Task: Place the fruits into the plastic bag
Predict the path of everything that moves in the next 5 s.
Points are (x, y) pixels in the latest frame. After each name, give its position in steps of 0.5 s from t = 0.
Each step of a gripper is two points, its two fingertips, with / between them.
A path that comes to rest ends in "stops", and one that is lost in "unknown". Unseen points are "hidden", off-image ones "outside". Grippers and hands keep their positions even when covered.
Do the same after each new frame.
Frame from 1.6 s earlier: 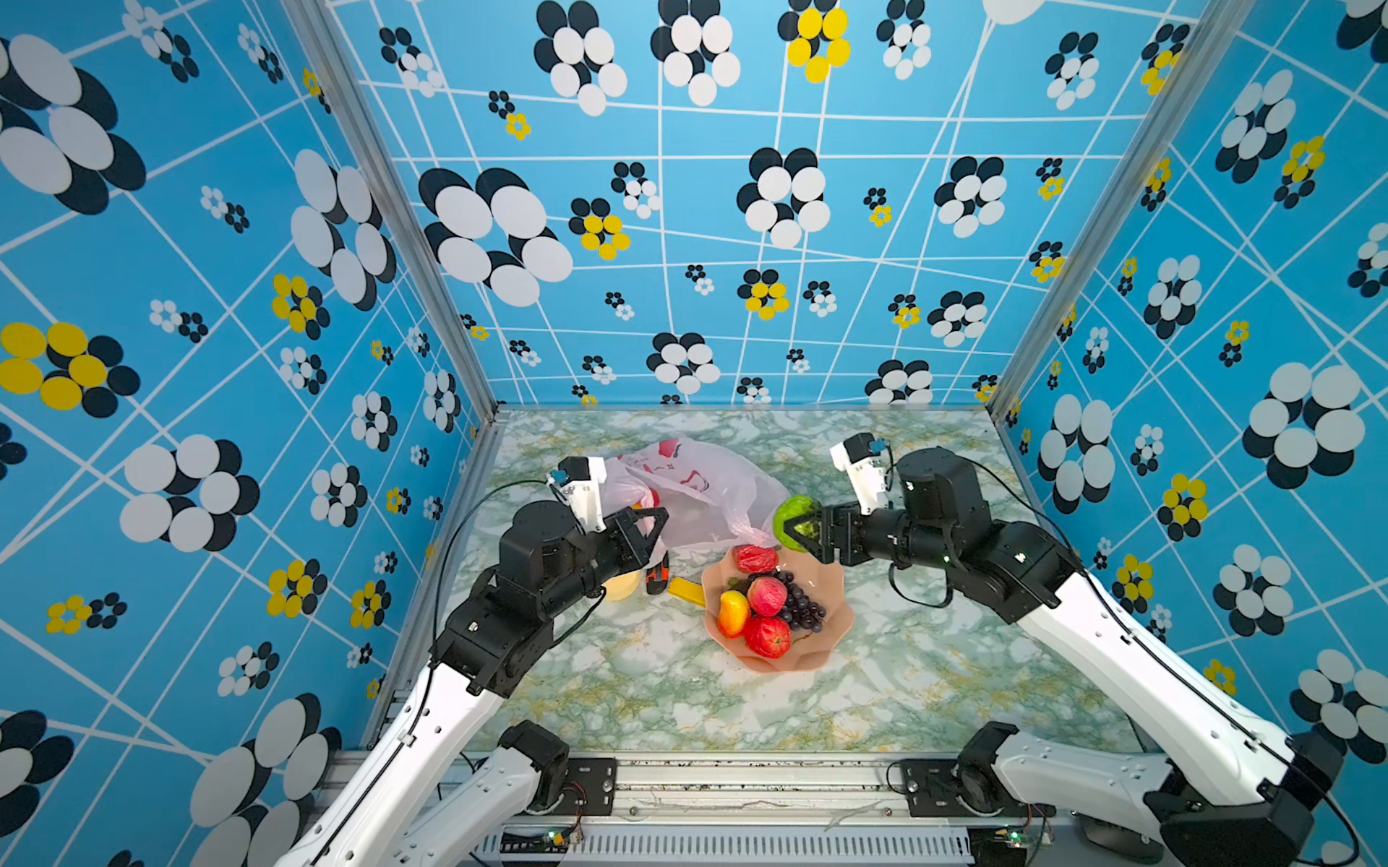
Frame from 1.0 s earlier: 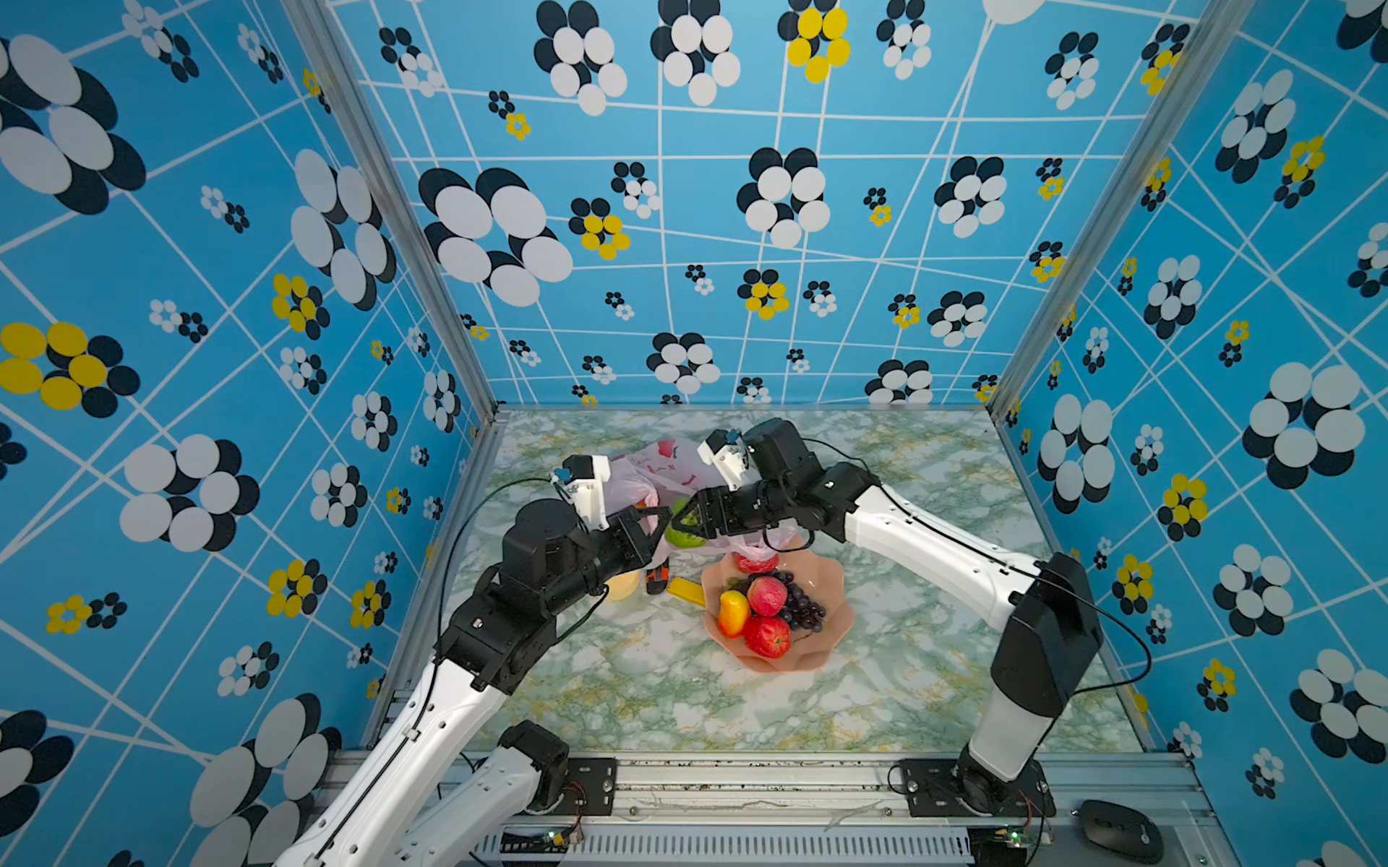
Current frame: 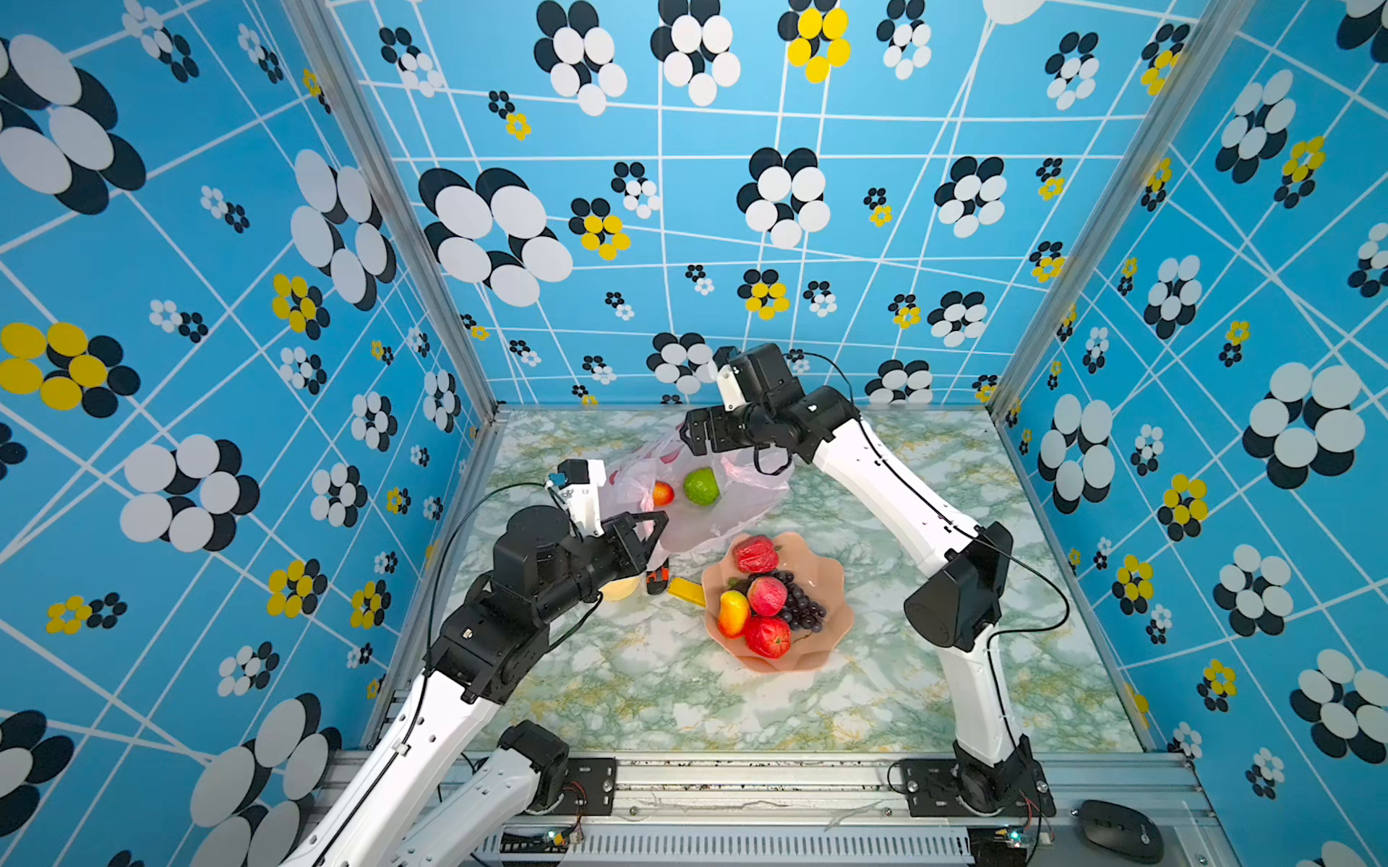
pink-red peach: (766, 596) (766, 596) (766, 596) (766, 596) (766, 596) (766, 596) (766, 596) (763, 571) (761, 539) (734, 524) (681, 527)
robot's right gripper: (683, 434)/(732, 426) (724, 455)/(769, 445) (792, 581)/(832, 570) (756, 603)/(801, 591) (745, 598)/(789, 585) (745, 597)/(787, 585) (753, 598)/(787, 589) (760, 589)/(790, 582) (785, 562)/(813, 559) (700, 518)/(725, 518) (667, 520)/(712, 517)

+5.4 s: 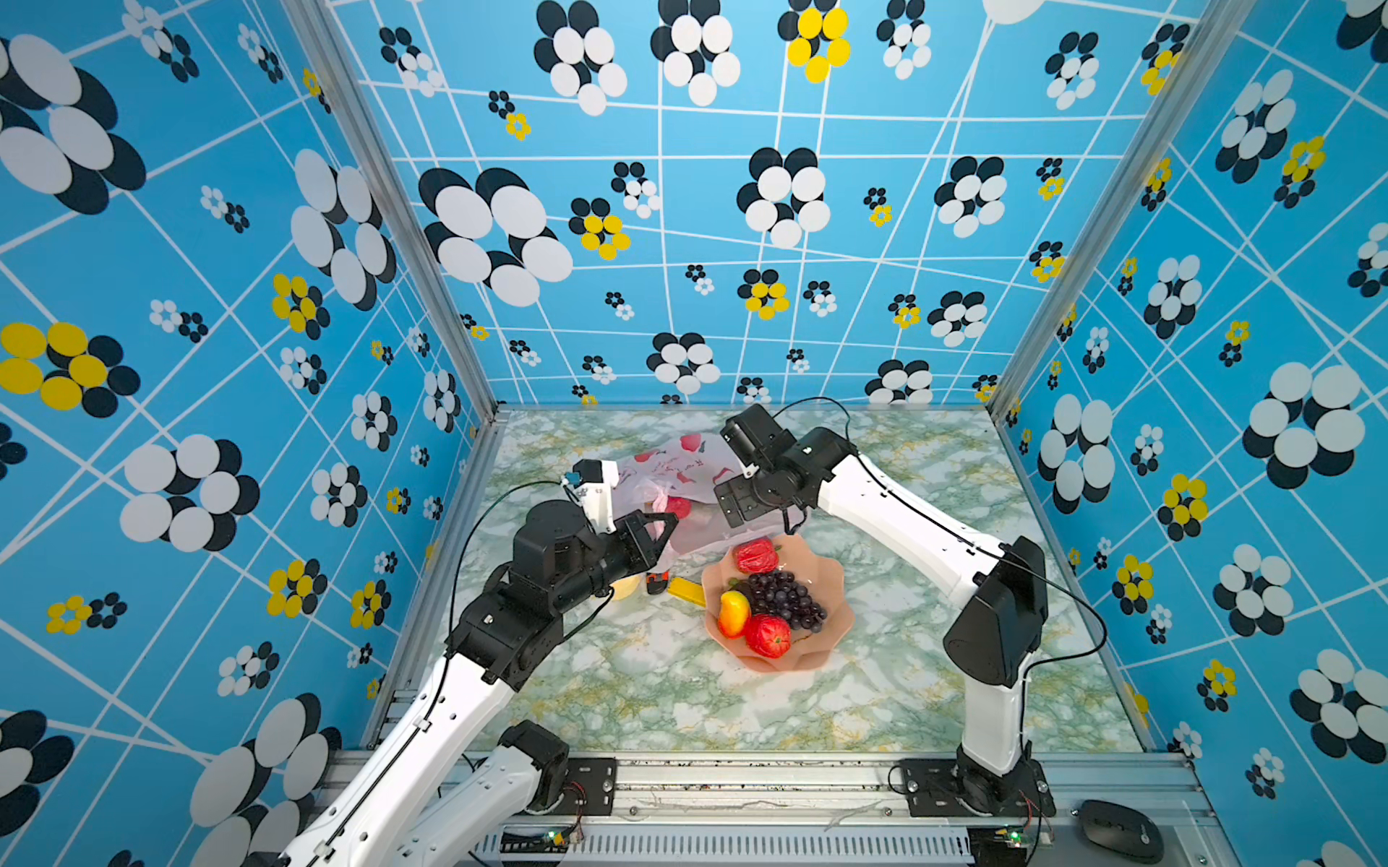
yellow-orange mango: (731, 611) (731, 611) (731, 611) (731, 611) (731, 611) (731, 611) (731, 611) (731, 610) (735, 604) (766, 587) (775, 543)
robot's right gripper: (729, 506)/(780, 483) (803, 472)/(859, 443) (824, 478)/(883, 467) (774, 603)/(817, 591) (726, 600)/(768, 587) (718, 613)/(758, 598) (720, 618)/(752, 604) (724, 616)/(746, 607) (723, 605)/(745, 596) (752, 588)/(774, 583) (818, 540)/(835, 543)

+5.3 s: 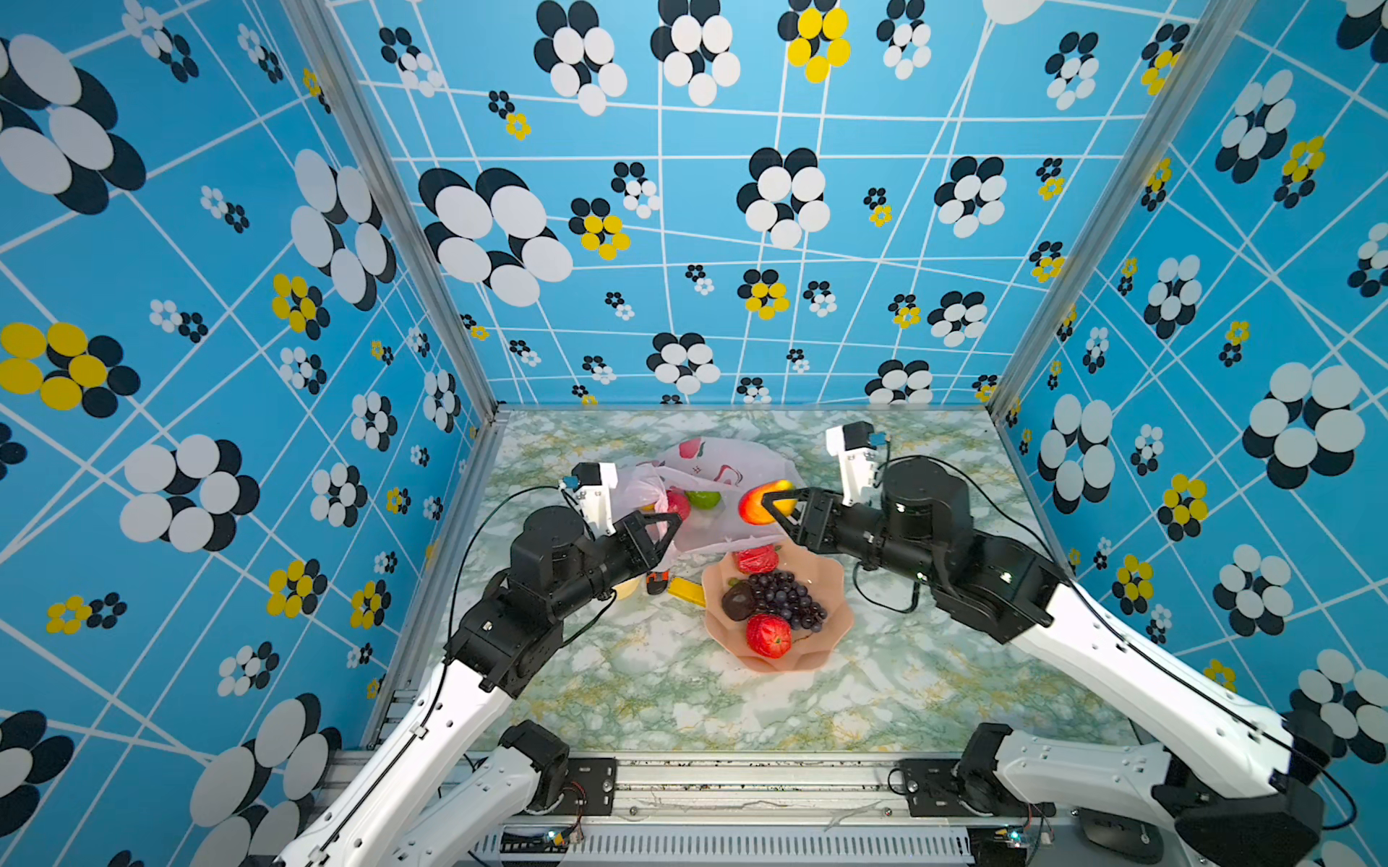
yellow-orange mango: (766, 503) (704, 506) (694, 504) (689, 518) stops
robot's right gripper: (764, 499)/(781, 501) (678, 521)/(696, 524) (681, 478)/(706, 484) (706, 447)/(737, 457) (738, 419)/(762, 436) (745, 467)/(766, 478) (777, 624)/(823, 615) (757, 631)/(807, 625) (744, 633)/(791, 629) stops

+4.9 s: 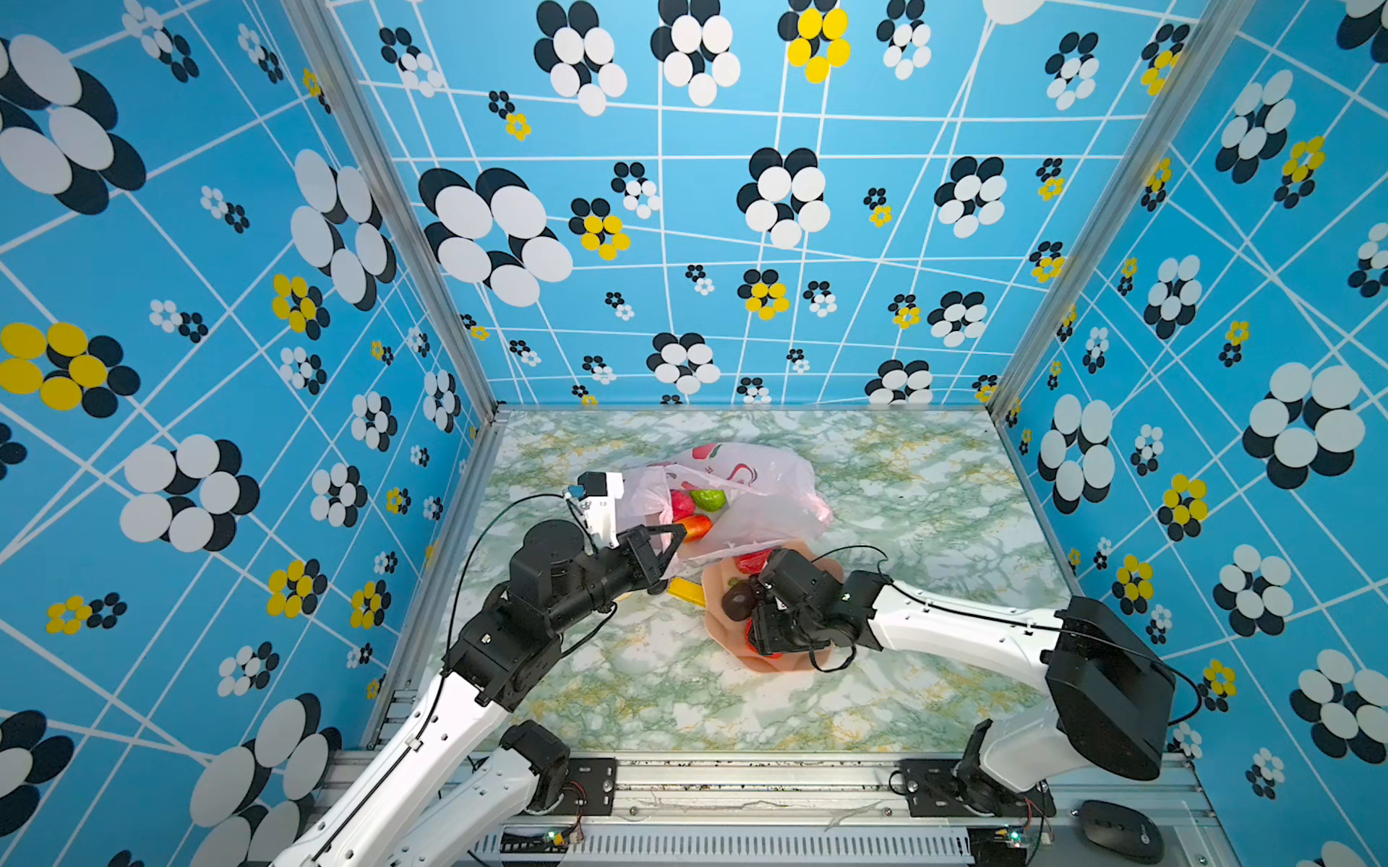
translucent pink plastic bag: (724, 499) (724, 499) (722, 504) (717, 507) (711, 508) (707, 507) (707, 500) (707, 493) (702, 492) stops
red apple: (768, 635) (766, 624) (779, 590) (738, 535) (712, 518) (702, 502) (711, 479) (720, 456) (741, 450) (740, 456) (713, 471)
robot's right gripper: (751, 638)/(782, 635) (752, 629)/(782, 627) (767, 591)/(793, 594) (731, 524)/(756, 527) (682, 532)/(706, 535) (695, 501)/(718, 507) (701, 461)/(725, 470) (709, 441)/(732, 451) (734, 433)/(756, 445) (711, 441)/(734, 451) (693, 476)/(716, 485)

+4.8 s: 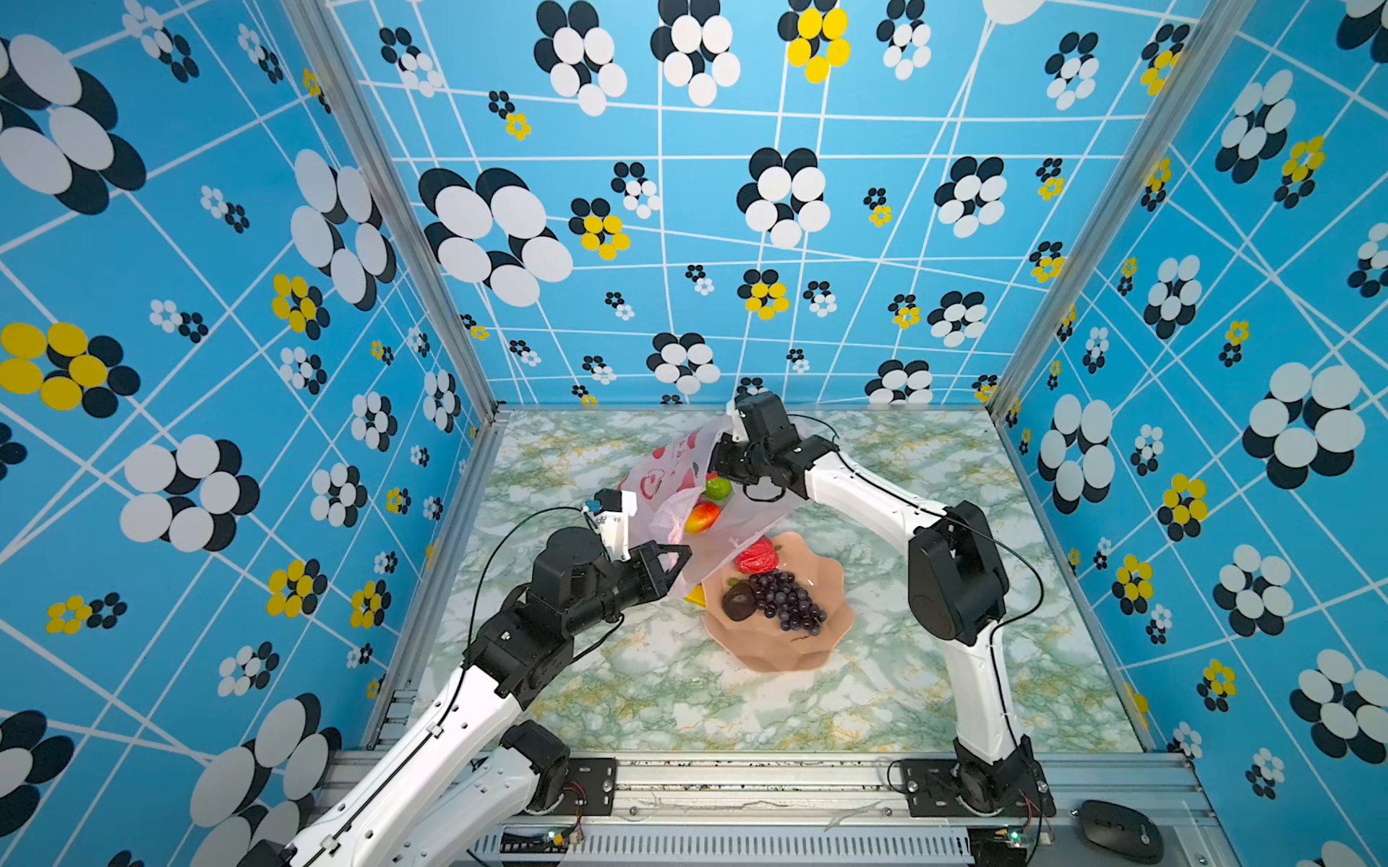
red apple: (718, 468) (705, 475) hidden hidden hidden hidden hidden hidden (693, 483) stops
robot's left gripper: (690, 550)/(690, 550) (689, 549)/(689, 549) (691, 549)/(691, 549) (690, 547)/(690, 547) (688, 546)/(688, 546) (689, 534)/(689, 534) (694, 533)/(694, 533) (685, 525)/(685, 525) (672, 513)/(672, 513) (679, 507)/(679, 507) (684, 508)/(684, 508)
robot's right gripper: (690, 455)/(714, 464) (685, 462)/(709, 472) (678, 442)/(703, 461) (679, 427)/(703, 450) (689, 423)/(719, 451) (711, 456)/(739, 482) (727, 461)/(749, 489) (738, 467)/(758, 493) (756, 460)/(771, 480) (812, 504)/(843, 473) (820, 521)/(858, 481)

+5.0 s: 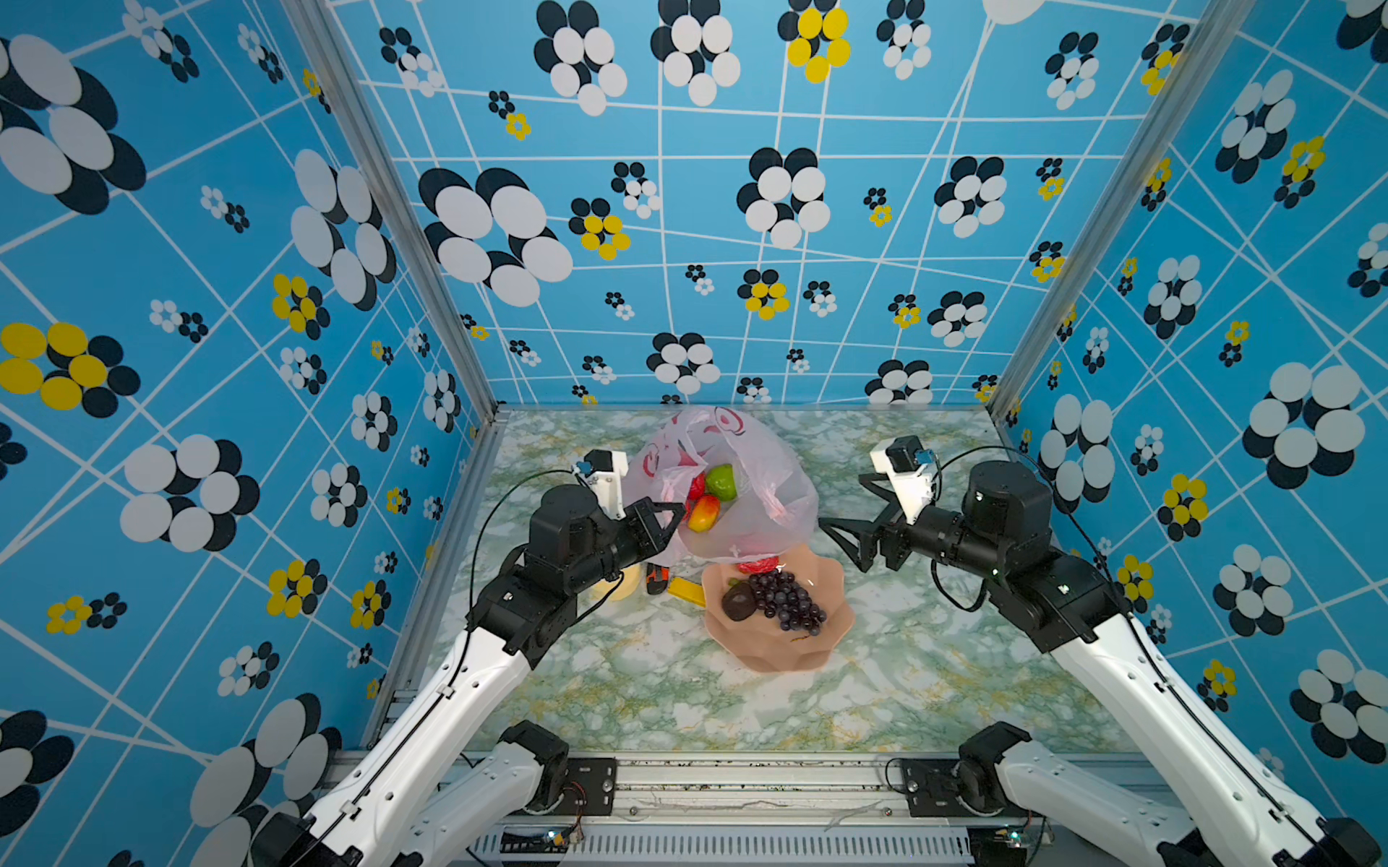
robot's right gripper: (820, 521)/(858, 481) (794, 594)/(832, 554) (776, 591)/(827, 571) (755, 583)/(806, 564) (742, 569)/(790, 547) (736, 544)/(784, 524) (730, 546)/(776, 524) (732, 557)/(775, 534) (734, 556)/(772, 536) stops

